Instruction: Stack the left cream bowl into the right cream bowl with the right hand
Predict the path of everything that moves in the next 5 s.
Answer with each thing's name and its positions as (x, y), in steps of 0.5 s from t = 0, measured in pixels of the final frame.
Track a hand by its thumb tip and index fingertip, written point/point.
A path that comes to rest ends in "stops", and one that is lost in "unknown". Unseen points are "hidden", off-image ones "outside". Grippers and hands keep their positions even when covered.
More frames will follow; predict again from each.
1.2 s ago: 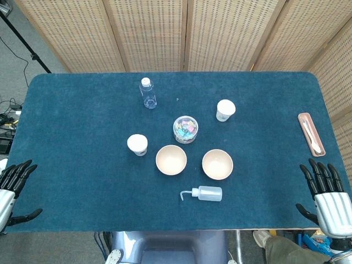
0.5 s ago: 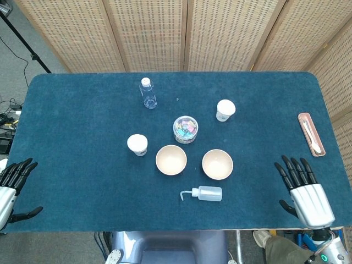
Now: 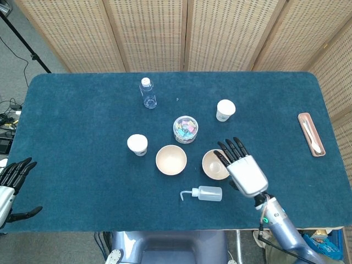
cream bowl: (171, 160) (171, 160) (171, 160) (170, 159) (167, 160) (182, 159) (202, 156) (219, 160) (218, 162) stops
left robot hand: (42, 207)/(37, 162) (40, 204)/(33, 159) (38, 202)/(30, 156) (37, 200)/(29, 155) (37, 200)/(29, 155) (39, 201)/(32, 156) (41, 202)/(35, 157) (42, 203)/(36, 158) stops
right robot hand: (230, 182)/(215, 151) (185, 175)/(174, 158) (171, 173)/(162, 161) (173, 171)/(166, 162) (175, 172)/(168, 163) (194, 171)/(186, 162) (215, 170)/(207, 161) (230, 174)/(223, 165) (230, 176)/(223, 168) (227, 178)/(219, 168) (227, 181)/(217, 170)

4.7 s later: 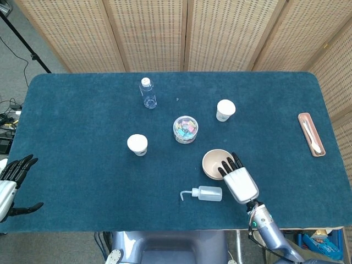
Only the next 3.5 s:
robot's right hand: (223, 169) (220, 169) (226, 178) (231, 176) (231, 175) (231, 174) (231, 173) (230, 170)

